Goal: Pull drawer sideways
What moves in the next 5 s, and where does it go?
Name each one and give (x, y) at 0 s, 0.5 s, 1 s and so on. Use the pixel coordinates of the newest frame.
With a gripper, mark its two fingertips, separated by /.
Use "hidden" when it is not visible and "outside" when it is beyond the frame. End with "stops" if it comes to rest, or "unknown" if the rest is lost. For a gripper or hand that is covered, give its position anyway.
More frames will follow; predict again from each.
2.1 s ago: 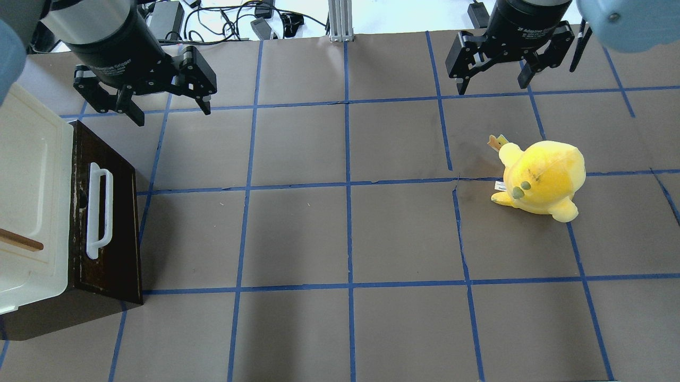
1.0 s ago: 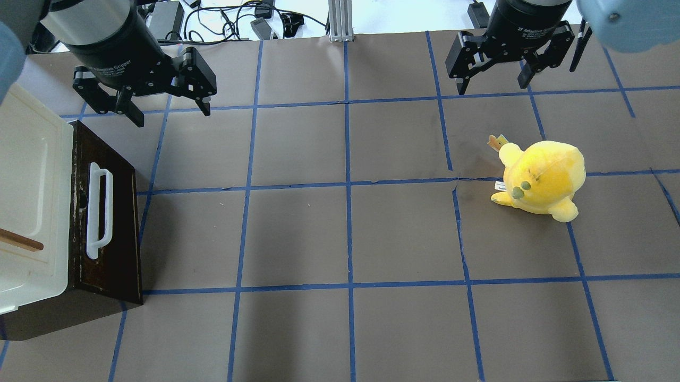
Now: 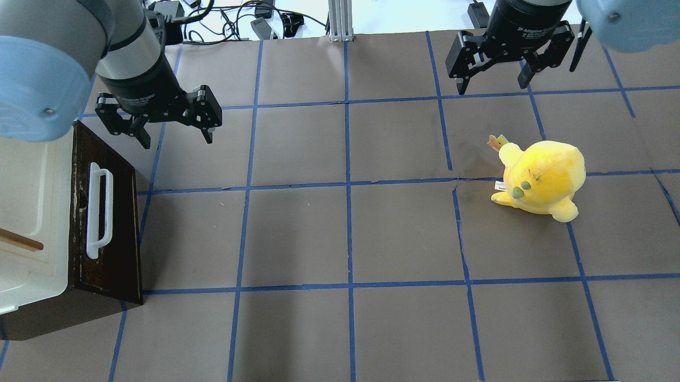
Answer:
robot's left gripper: (152, 146)/(208, 141) (138, 182)/(191, 184) (127, 190)/(176, 200) (111, 178)/(152, 198) (103, 176)/(139, 199) (100, 182)/(135, 206) (90, 188)/(124, 210) (91, 195)/(112, 209) (98, 203)/(106, 208) stops

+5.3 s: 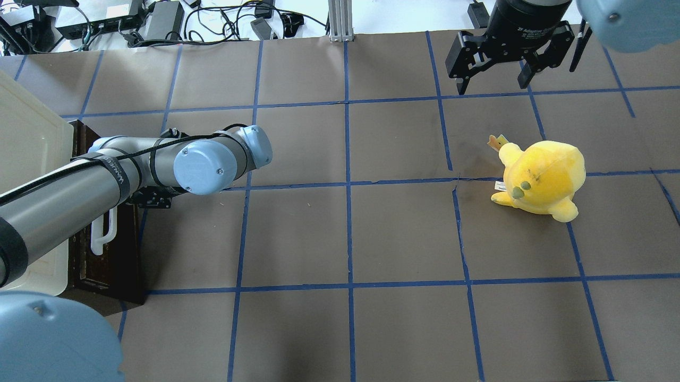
brown wooden drawer with white handle: (62, 207) (65, 206) (69, 205) (74, 204) (77, 204) (80, 203) (84, 203) (86, 203) stops
robot's left gripper: (103, 198)/(111, 203) (106, 198)/(114, 203) (112, 195)/(120, 201) (117, 191)/(125, 197) (122, 191)/(129, 197) (127, 190)/(134, 196) (130, 190)/(137, 196) (133, 190)/(140, 196) stops

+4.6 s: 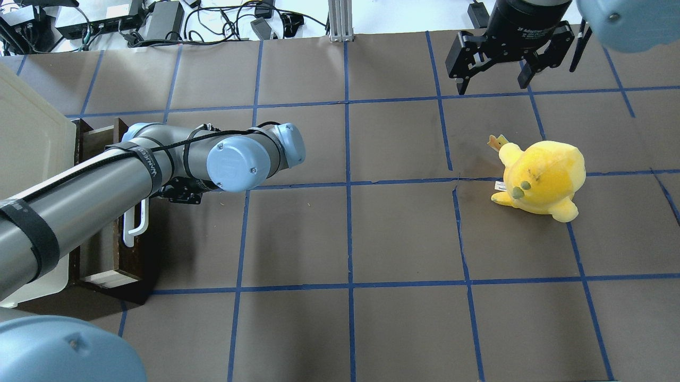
brown wooden drawer with white handle: (89, 203) (90, 204) (90, 204) (91, 204) (94, 204) (96, 203) (99, 203) (102, 202) (105, 202) (108, 202) (112, 201)
robot's left gripper: (135, 190)/(142, 196) (136, 191)/(143, 197) (137, 192)/(144, 197) (138, 192)/(145, 197) (141, 191)/(148, 196) (143, 188)/(150, 194) (146, 188)/(153, 194) (149, 188)/(157, 193) (153, 187)/(160, 192) (156, 186)/(163, 191) (161, 184)/(168, 190)

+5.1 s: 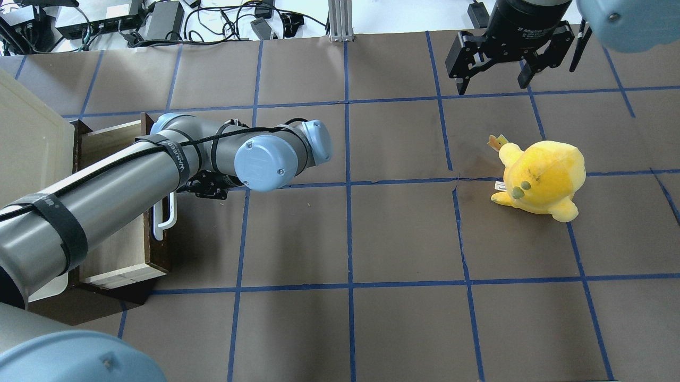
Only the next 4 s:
robot's left gripper: (163, 184)/(170, 190) (168, 182)/(174, 188) (162, 173)/(185, 194) (160, 158)/(195, 184) (153, 150)/(203, 172) (142, 157)/(205, 170) (131, 148)/(193, 145) (146, 144)/(206, 142) (156, 127)/(215, 125)

